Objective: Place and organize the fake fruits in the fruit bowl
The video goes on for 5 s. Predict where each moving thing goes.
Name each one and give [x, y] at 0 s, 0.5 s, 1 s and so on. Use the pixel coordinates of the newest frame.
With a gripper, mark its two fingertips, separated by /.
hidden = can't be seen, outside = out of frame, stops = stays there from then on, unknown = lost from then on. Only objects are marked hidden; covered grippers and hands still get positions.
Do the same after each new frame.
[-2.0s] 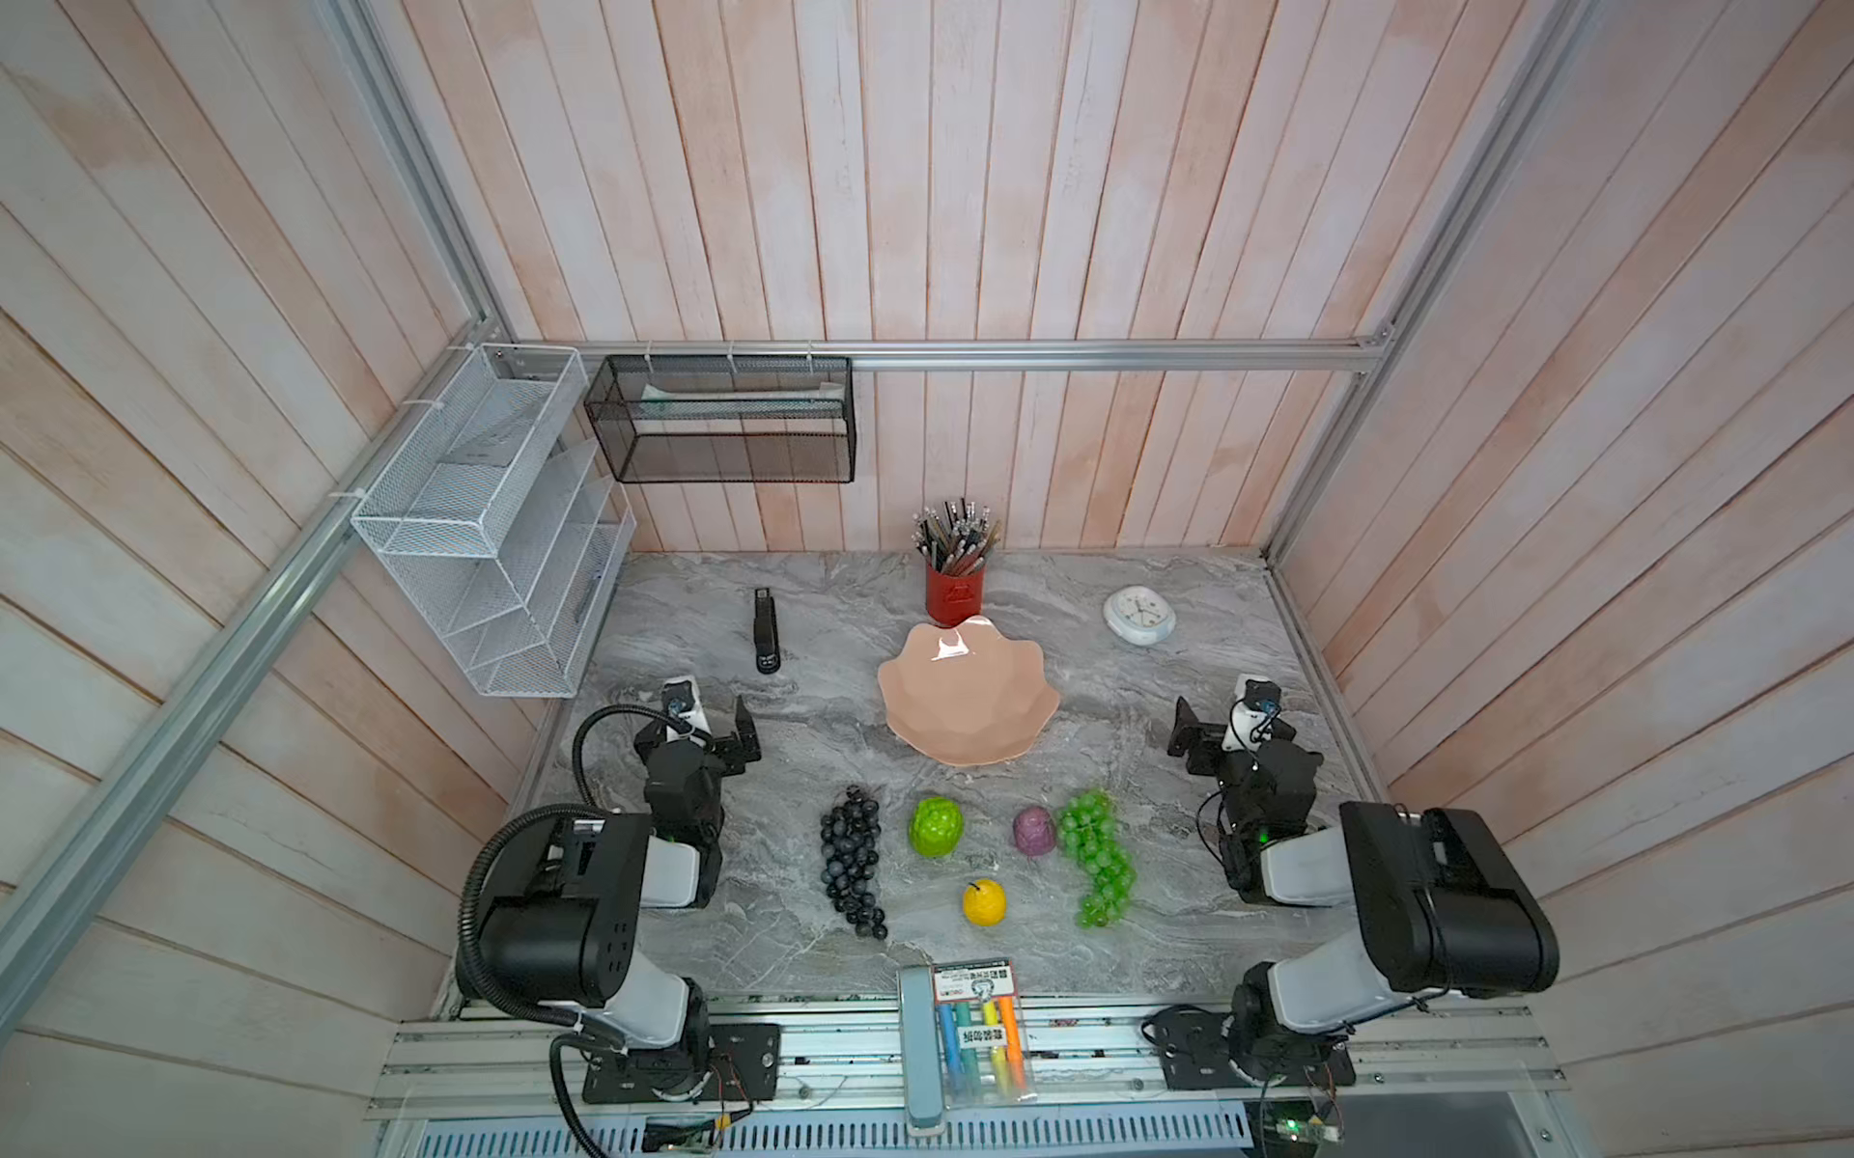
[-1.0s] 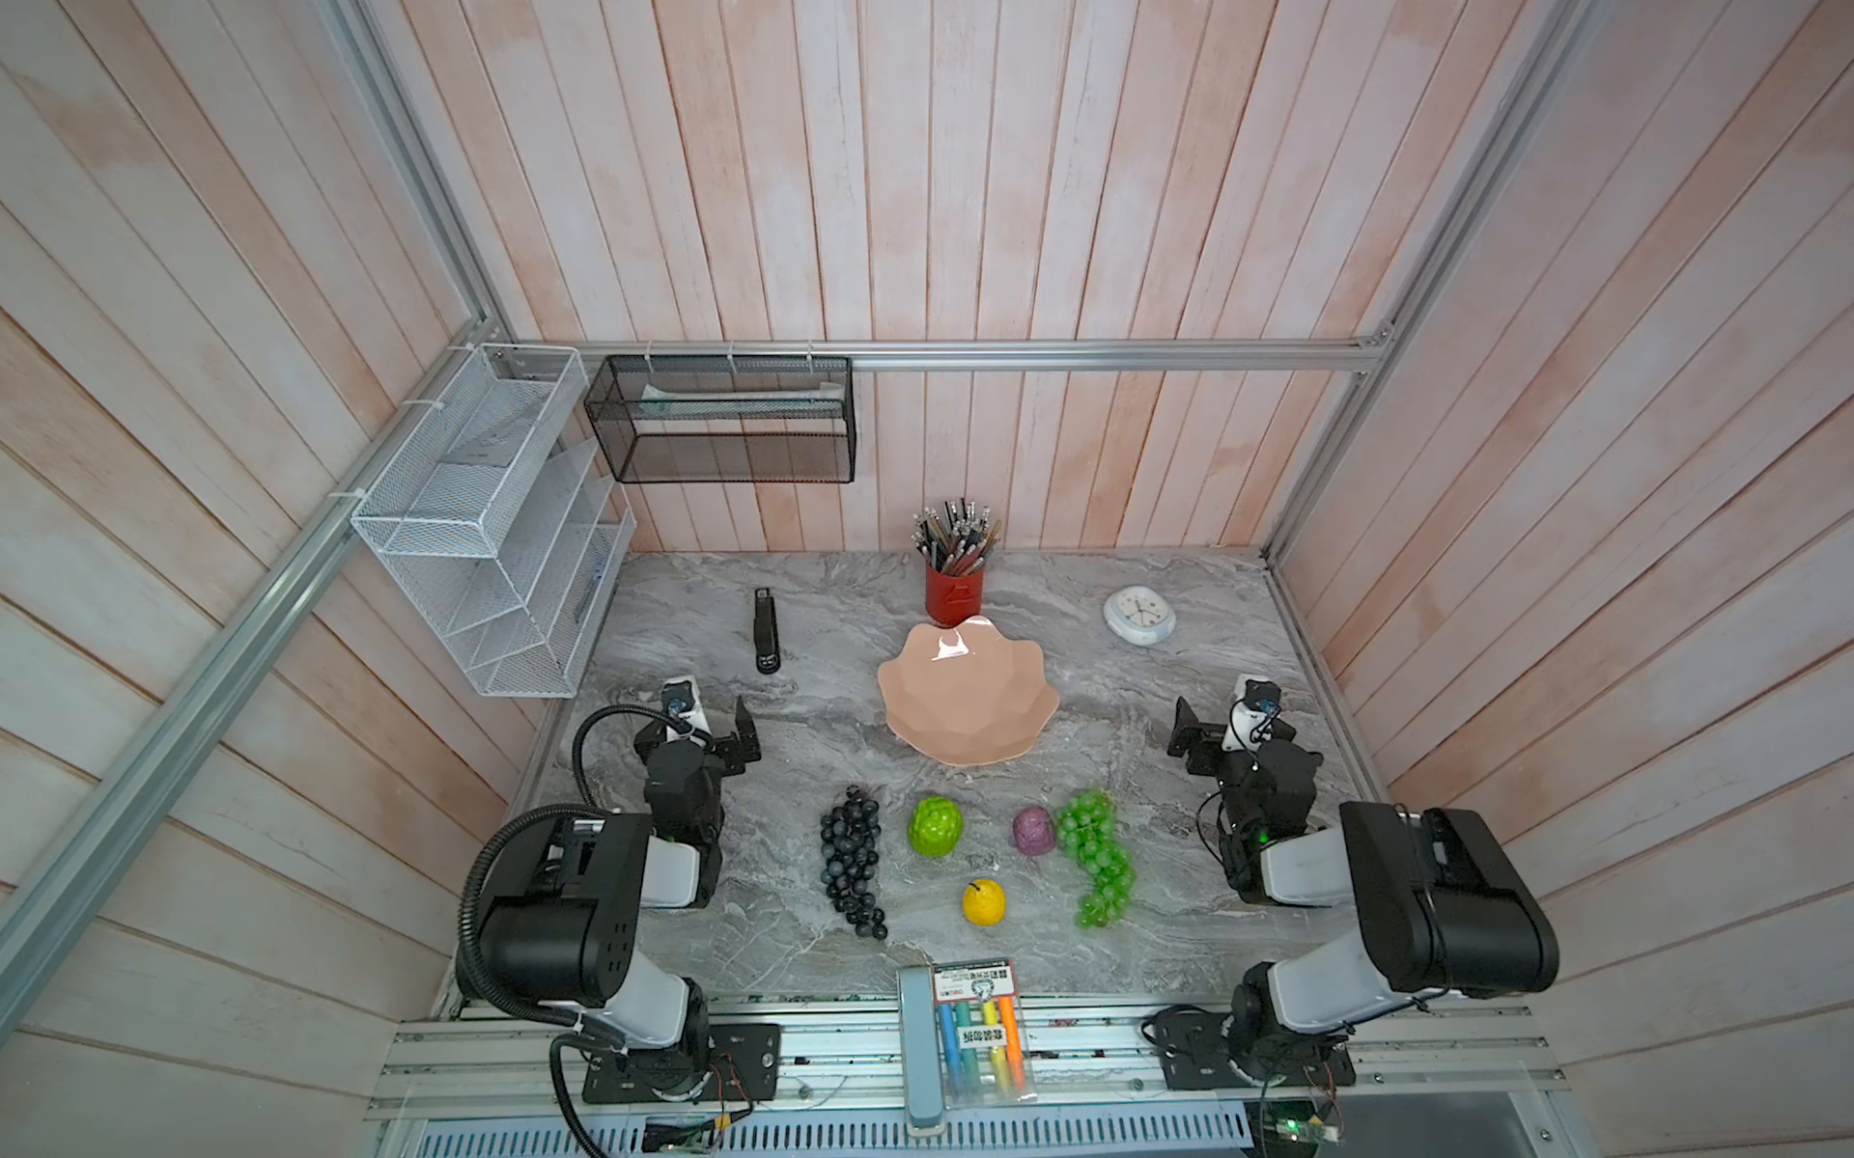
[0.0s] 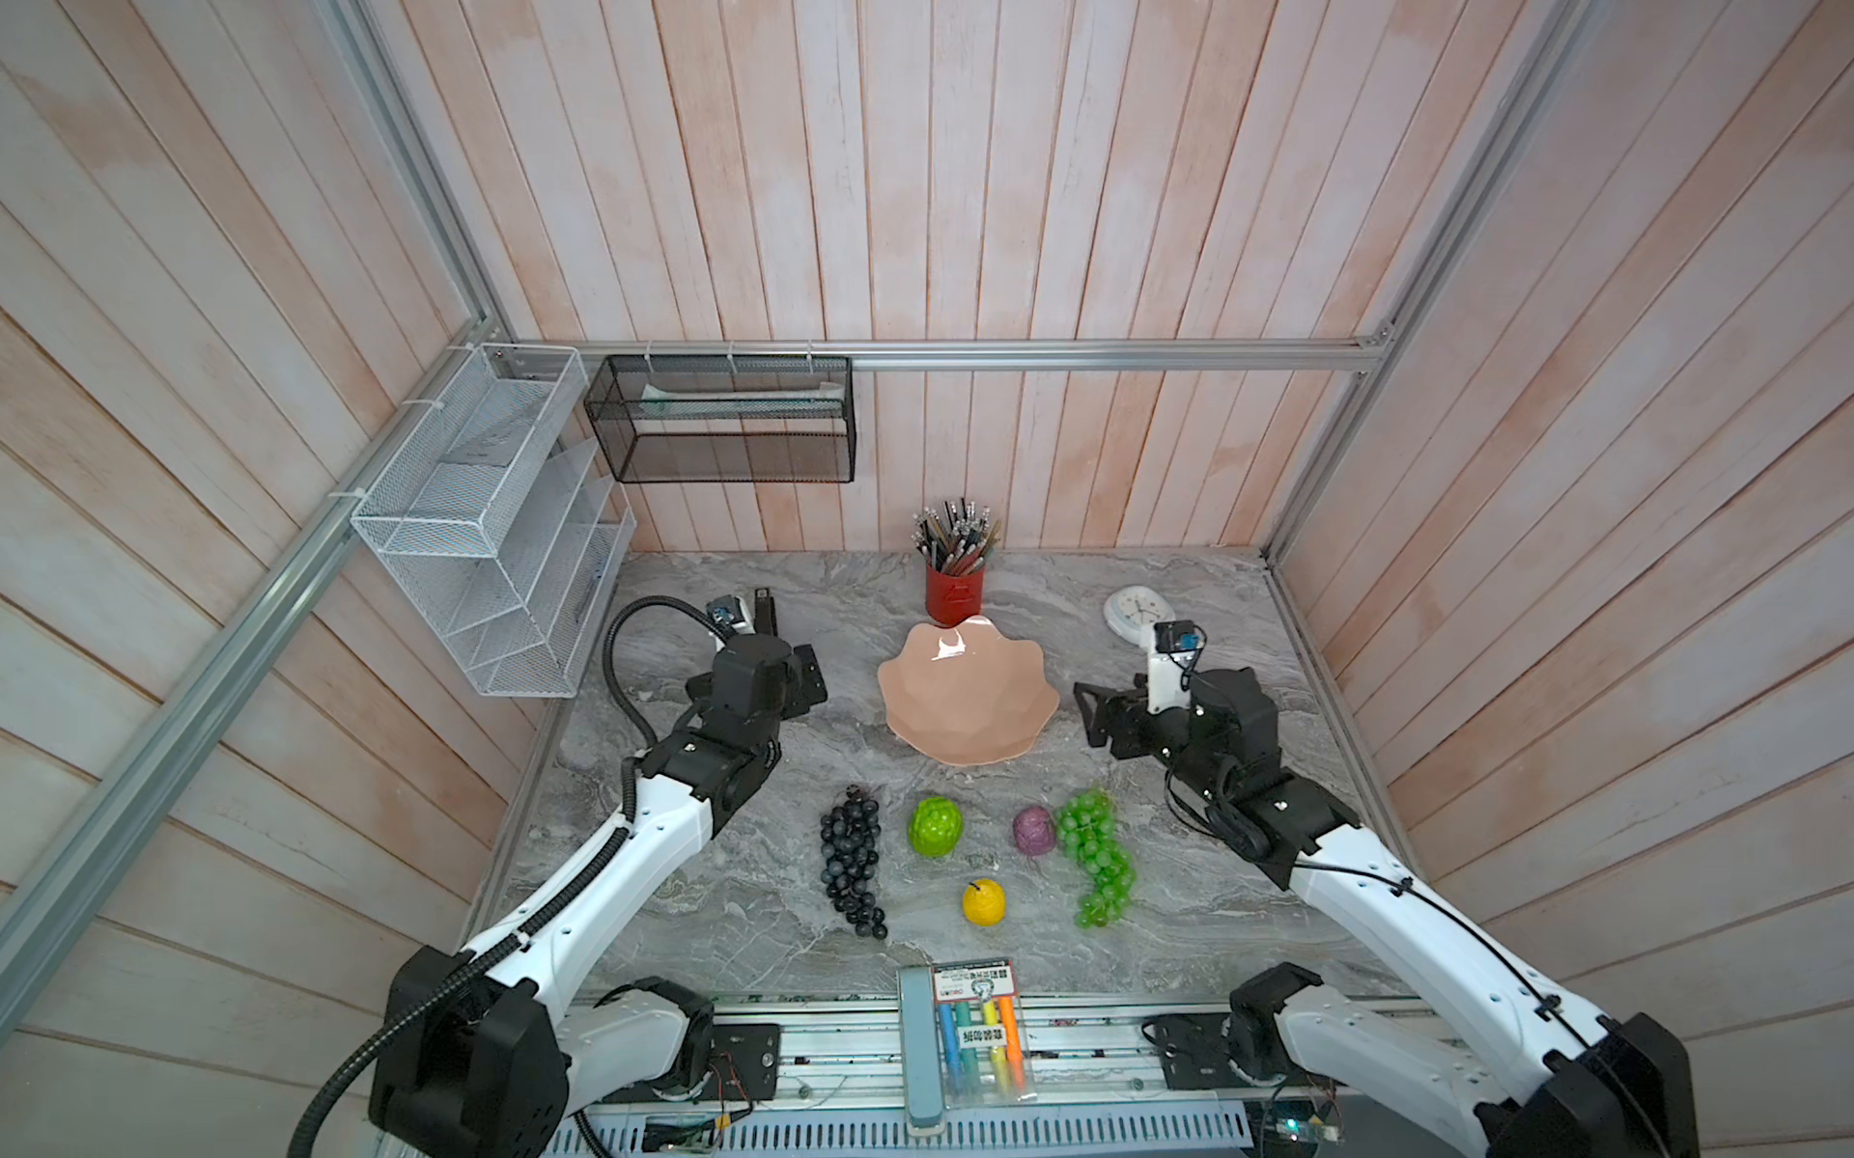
purple round fruit: [1034, 831] hidden hidden hidden hidden hidden hidden hidden hidden hidden [973, 683]
robot's left gripper: [727, 674]/[801, 652] [759, 748]/[832, 729] [755, 764]/[827, 740] [758, 765]/[829, 741] [759, 767]/[831, 745] [760, 766]/[832, 745] [759, 766]/[831, 744] [751, 772]/[824, 750] [749, 776]/[823, 753] [746, 778]/[821, 755] [787, 785]/[859, 774]
robot's right gripper: [1075, 689]/[1131, 681] [995, 838]/[1039, 812] [1007, 835]/[1050, 807] [1006, 827]/[1040, 806] [997, 832]/[1032, 810] [1002, 836]/[1030, 818] [993, 729]/[1022, 715] [960, 669]/[987, 658] [957, 690]/[983, 679] [947, 686]/[984, 668] [947, 657]/[992, 633]

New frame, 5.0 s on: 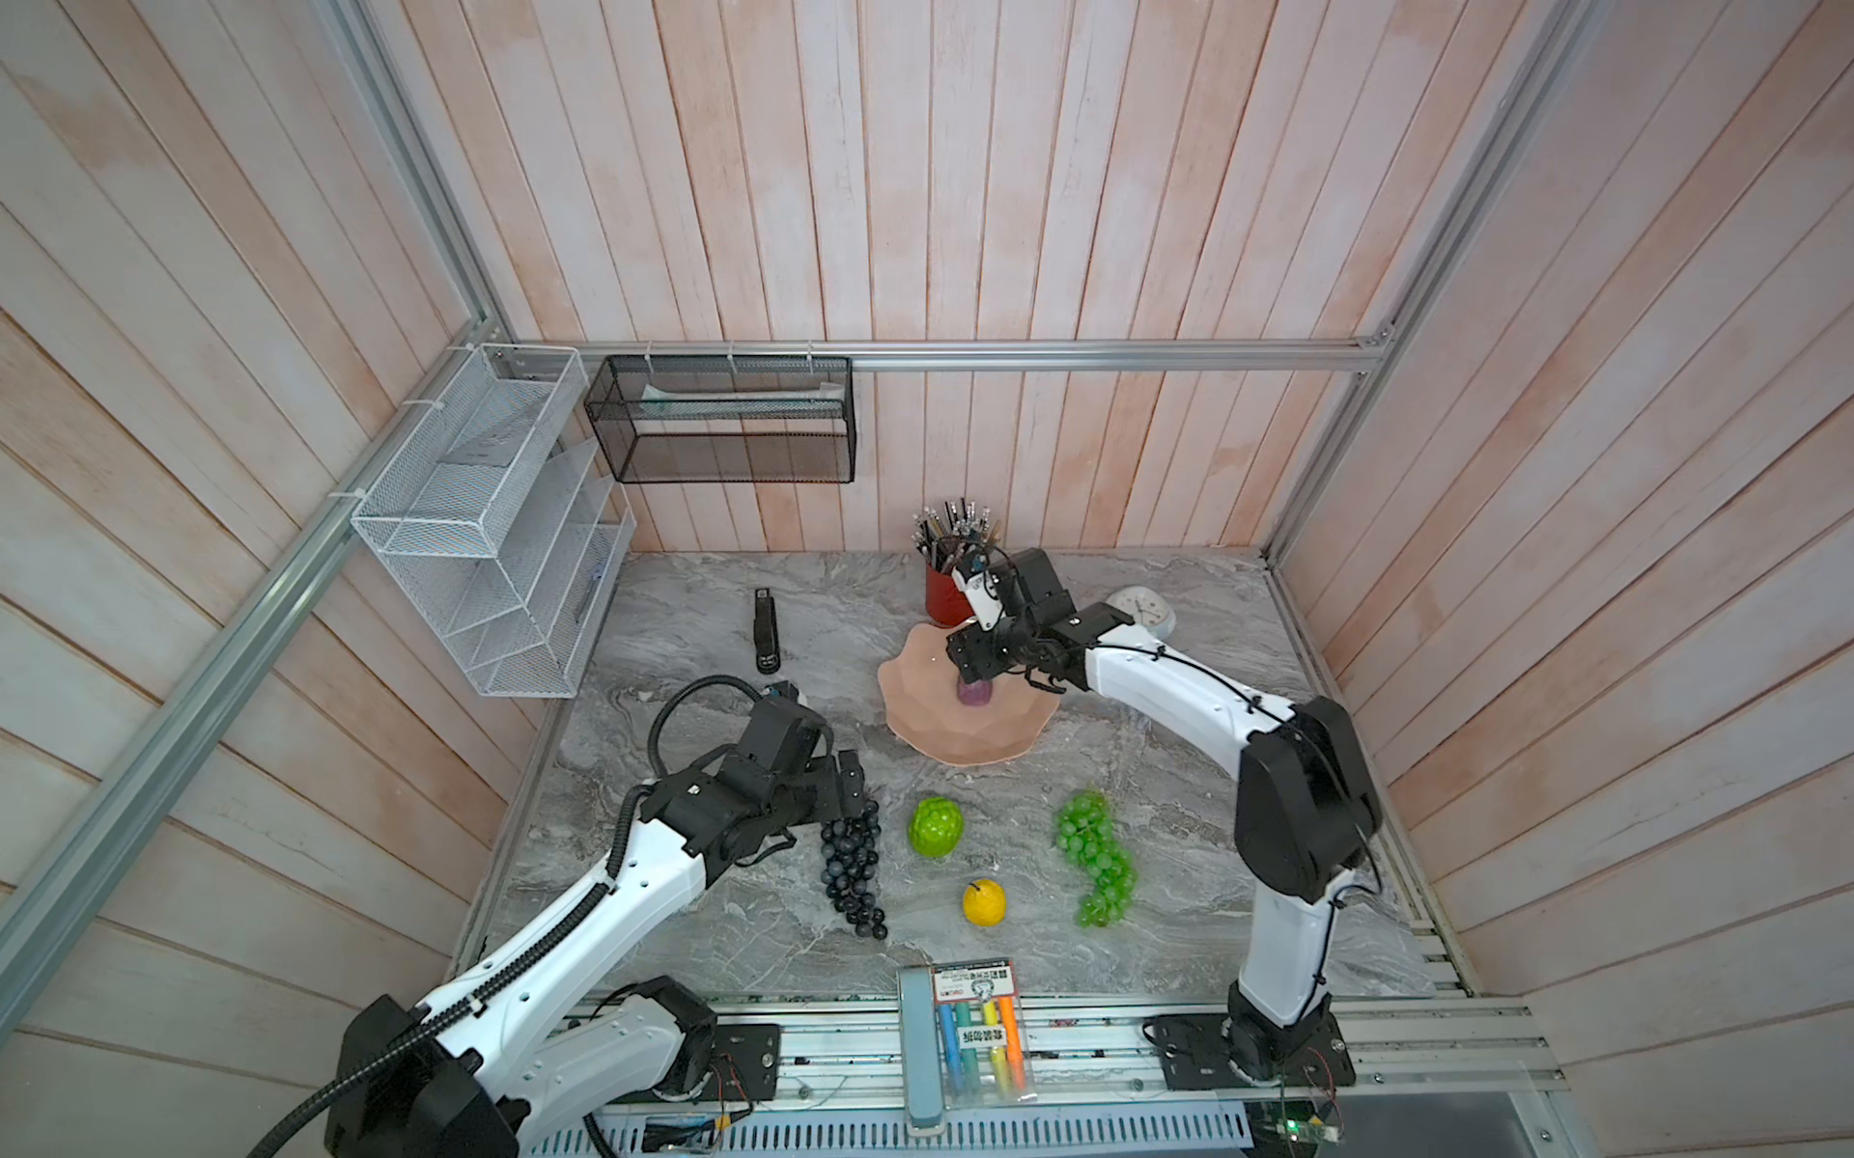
green bumpy round fruit: [933, 825] [933, 825] [933, 825] [935, 825] [931, 781] [928, 705] [928, 672] [935, 674] [941, 685] hidden [936, 686]
robot's left gripper: [791, 788]/[862, 777] [873, 808]/[940, 816] [912, 811]/[976, 829] [921, 818]/[965, 832] [909, 787]/[954, 797] [918, 679]/[960, 683] [911, 671]/[951, 674] [917, 672]/[955, 674] [918, 681]/[966, 683] [901, 675]/[956, 678] [852, 747]/[909, 745]
robot's right gripper: [948, 653]/[995, 628] [1014, 741]/[1064, 723] [1036, 725]/[1088, 714] [1036, 726]/[1087, 715] [1032, 725]/[1081, 713] [1026, 726]/[1070, 714] [1024, 724]/[1068, 712] [1025, 730]/[1068, 717] [1027, 728]/[1073, 714] [1026, 732]/[1072, 717] [978, 824]/[1022, 795]

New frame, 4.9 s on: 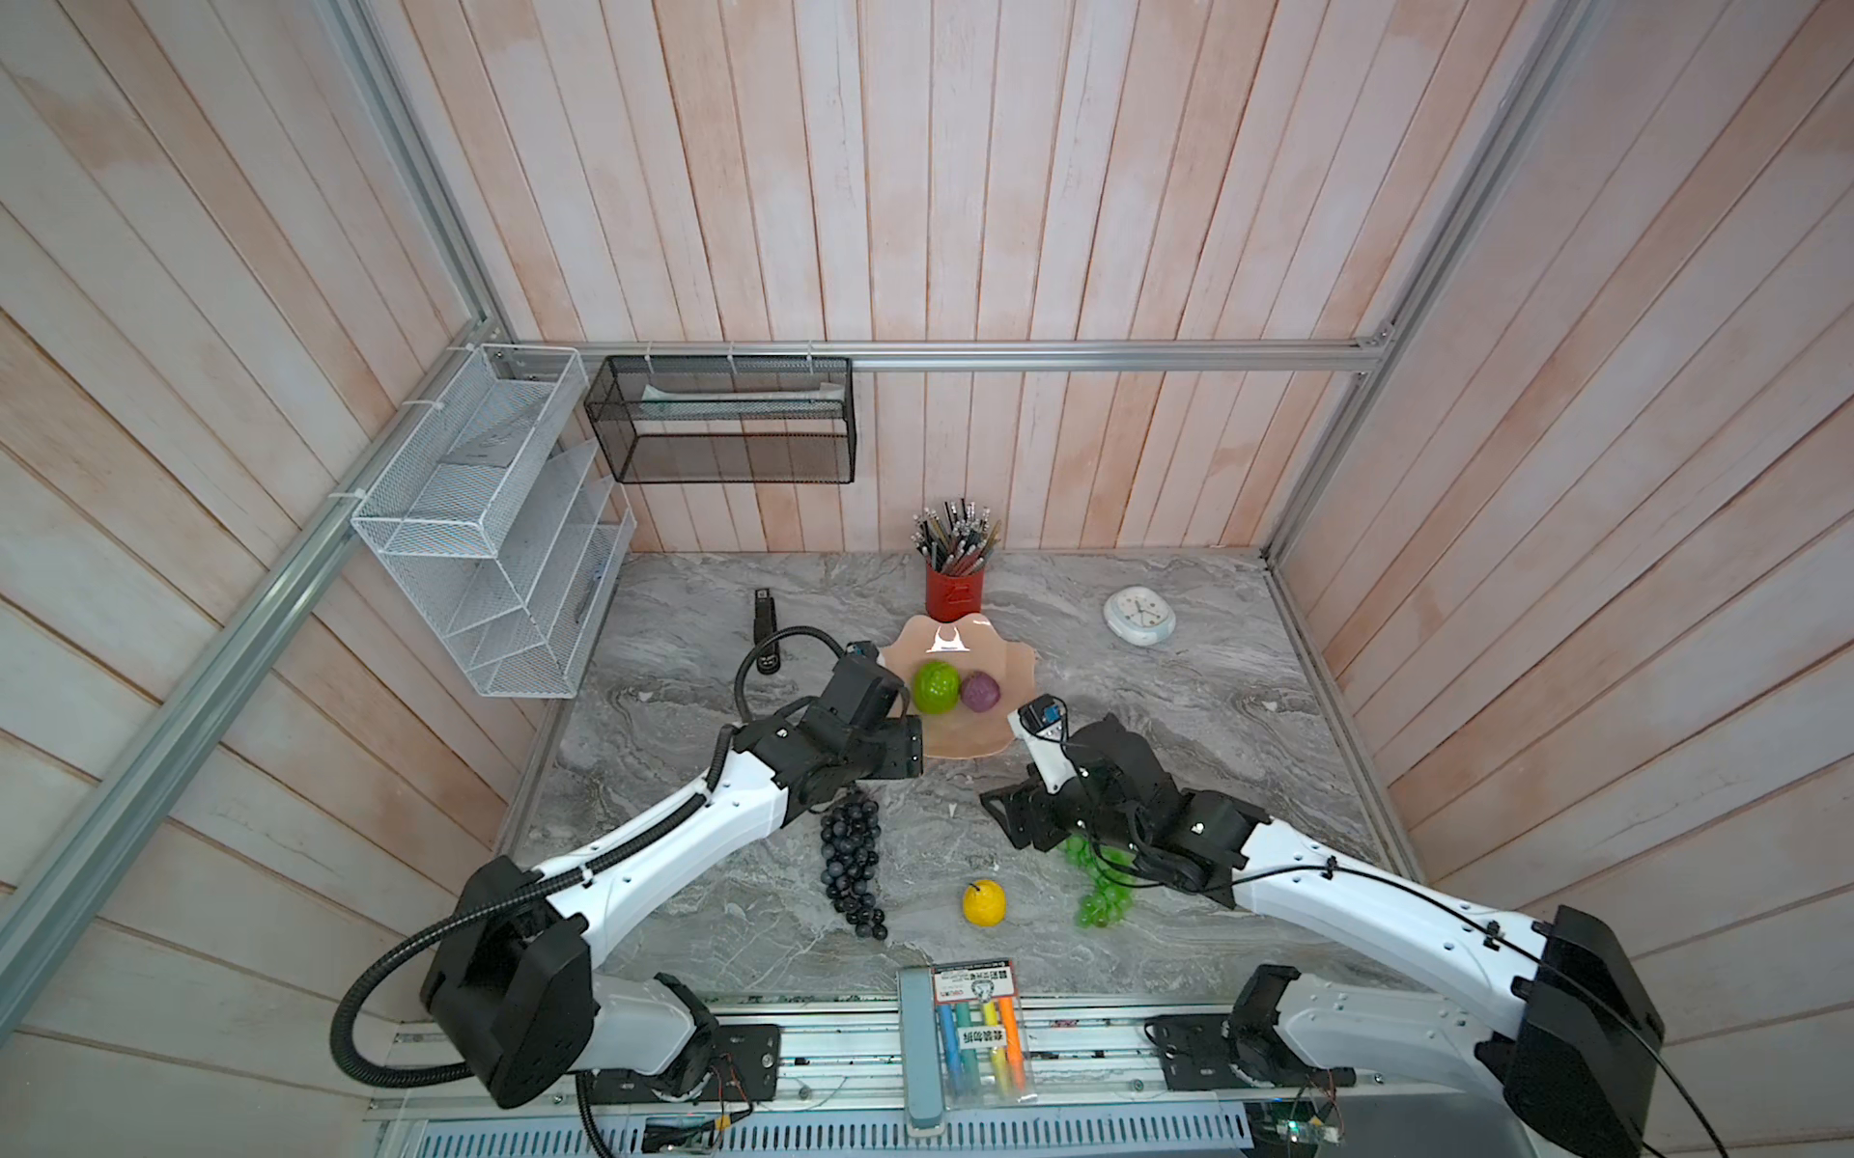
yellow lemon: [985, 900] hidden [985, 900] [987, 882] [981, 746] [967, 706] hidden hidden hidden [953, 718] [953, 718]
robot's left gripper: [863, 740]/[920, 740] [840, 754]/[898, 750] [838, 764]/[896, 759] [838, 766]/[896, 762] [820, 784]/[877, 776] [813, 788]/[870, 778] [804, 792]/[861, 781] [802, 791]/[859, 780] [790, 800]/[849, 789] [790, 803]/[844, 796] [816, 783]/[859, 780]
robot's right gripper: [983, 798]/[1028, 772] [954, 901]/[996, 863] [971, 916]/[1002, 887] [975, 909]/[1000, 886] [971, 745]/[999, 731] [939, 713]/[964, 701] [933, 726]/[957, 714] [928, 733]/[965, 713] [935, 698]/[980, 674] [942, 716]/[982, 692] [947, 740]/[986, 717]

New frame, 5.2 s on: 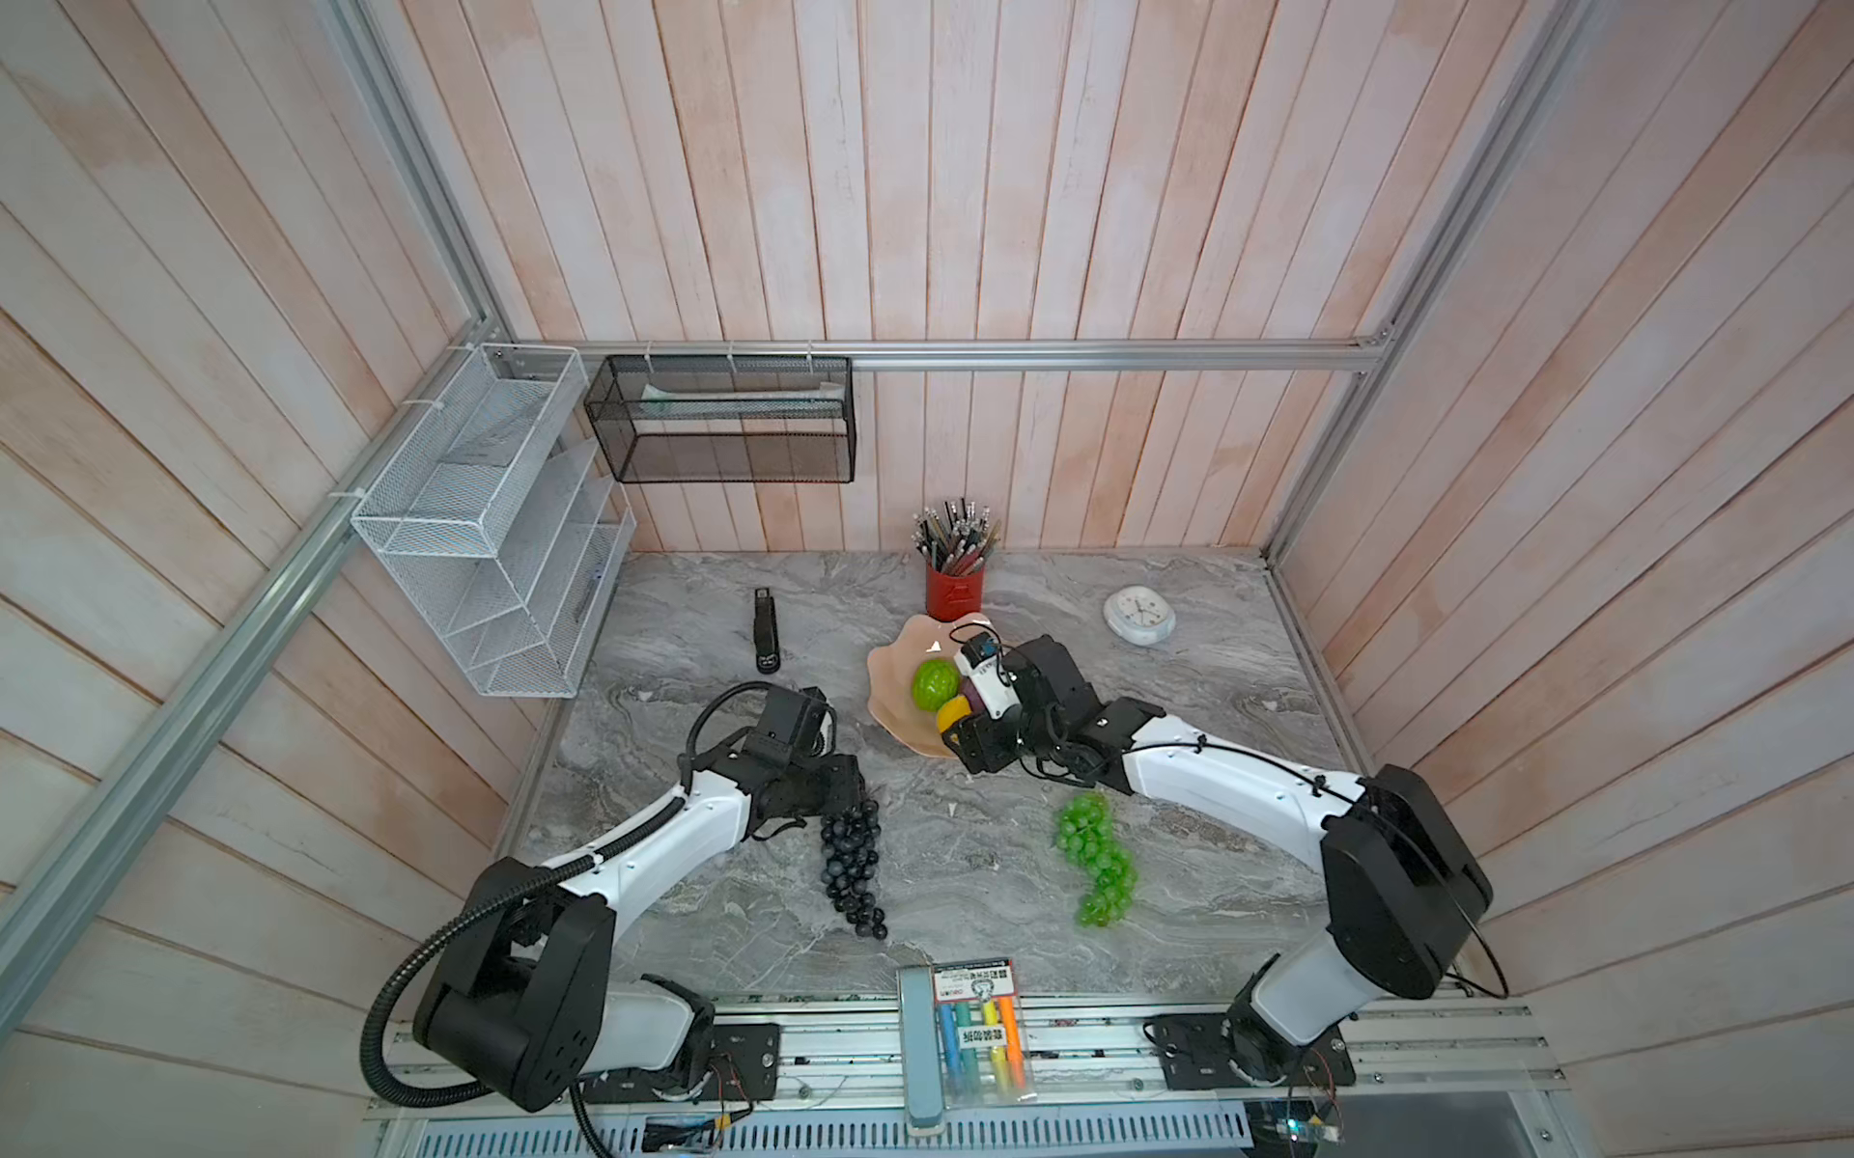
black grape bunch: [852, 860] [852, 860] [852, 860] [852, 860] [852, 860] [849, 857] [847, 798] [883, 743] [956, 678] [973, 680] [971, 699]
robot's left gripper: [827, 790]/[864, 787] [838, 797]/[861, 794] [840, 786]/[864, 782] [852, 768]/[869, 765] [861, 758]/[861, 758] [849, 754]/[850, 754] [854, 703]/[855, 703] [905, 632]/[905, 632] [983, 608]/[983, 608] [1007, 609]/[1007, 609] [1010, 623]/[1010, 623]
robot's right gripper: [943, 738]/[983, 715] [941, 742]/[979, 719] [938, 748]/[976, 725] [935, 756]/[972, 733] [936, 759]/[972, 735] [934, 760]/[970, 736] [936, 745]/[973, 721] [989, 715]/[1030, 697] [1032, 709]/[1075, 696] stops

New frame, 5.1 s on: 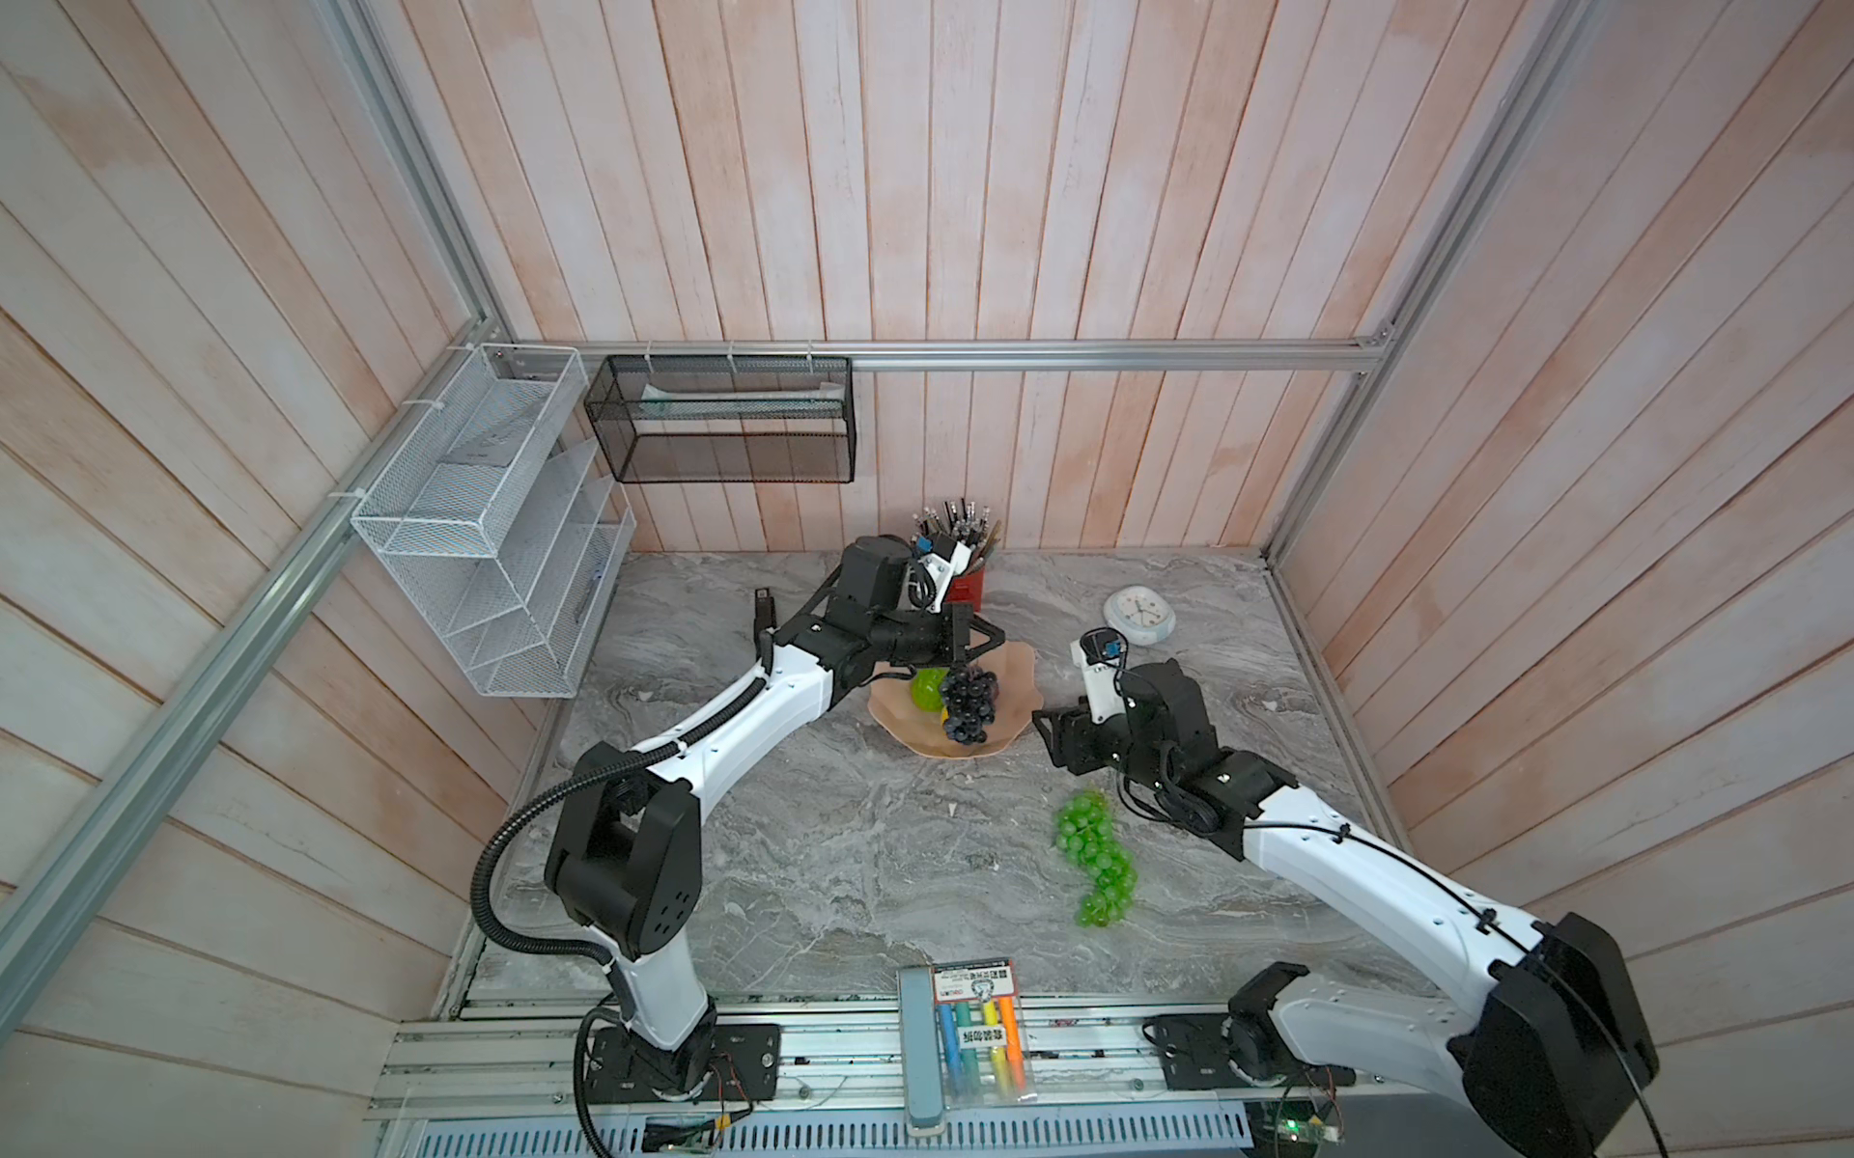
black grape bunch: [970, 703] [946, 717] [929, 713] [920, 707] stops
robot's left gripper: [1002, 637]/[1003, 637] [965, 642]/[966, 642] [934, 640]/[934, 640] [926, 635]/[926, 635] [932, 631]/[932, 631] [887, 620]/[915, 615] [861, 681]/[866, 680] [859, 733]/[874, 729] [862, 751]/[879, 746] stops
robot's right gripper: [1035, 715]/[1077, 703] [1007, 719]/[1046, 706] [966, 711]/[1002, 695] [937, 719]/[969, 704] [925, 729]/[955, 713] [926, 717]/[957, 700] [964, 721]/[999, 706] [1077, 755]/[1121, 755] [1094, 790]/[1134, 802] [1086, 789]/[1111, 797] [1081, 781]/[1091, 785]

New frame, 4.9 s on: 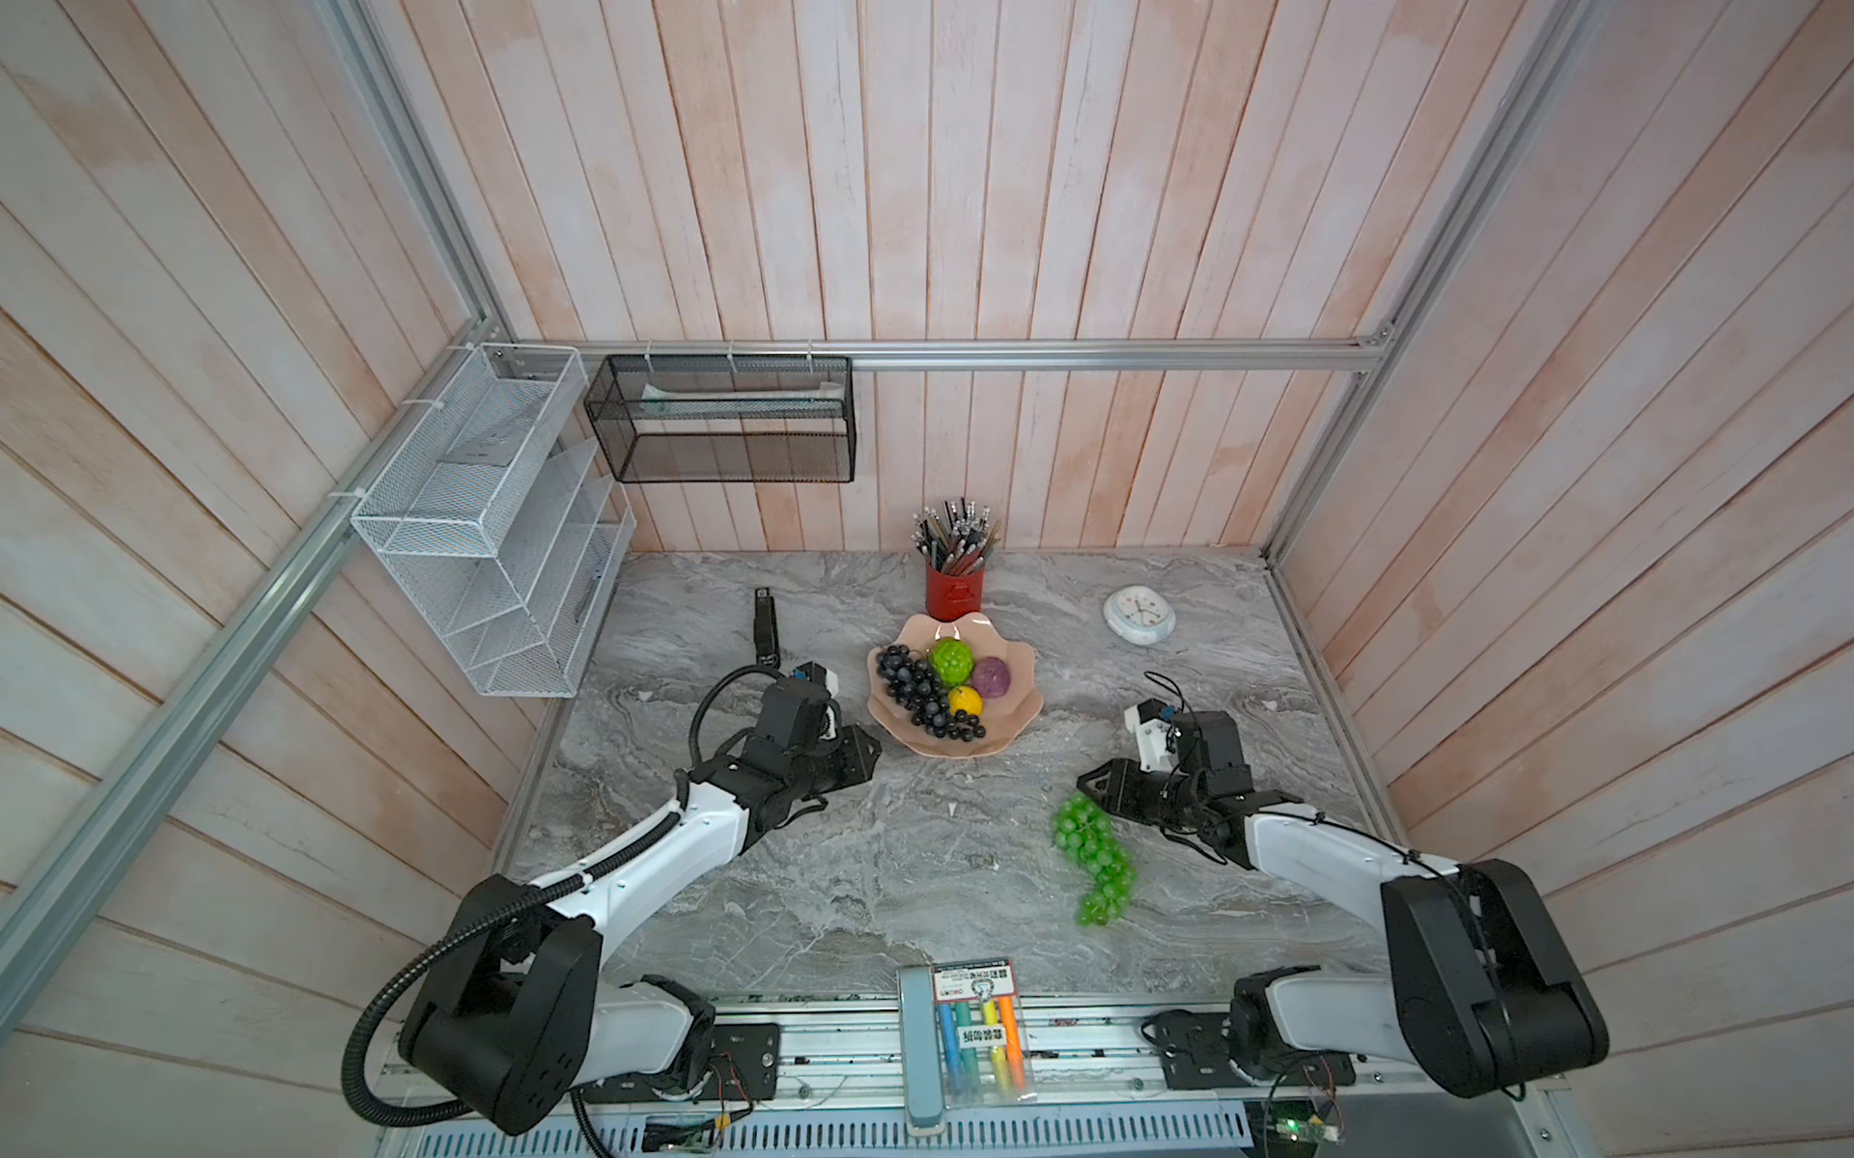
green grape bunch: [1095, 857] [1095, 857] [1098, 825] [1095, 724] [1022, 706] [965, 703] [953, 707] [961, 711] [980, 713] stops
robot's right gripper: [1079, 783]/[1095, 788] [1086, 780]/[1087, 781] [1101, 752]/[1102, 752] [1106, 686]/[1107, 686] [1025, 647]/[1027, 647] [960, 658]/[961, 657] [946, 655]/[948, 655] [962, 664]/[963, 663] [990, 669]/[990, 669] [998, 667]/[999, 667] [1010, 662]/[1011, 662]

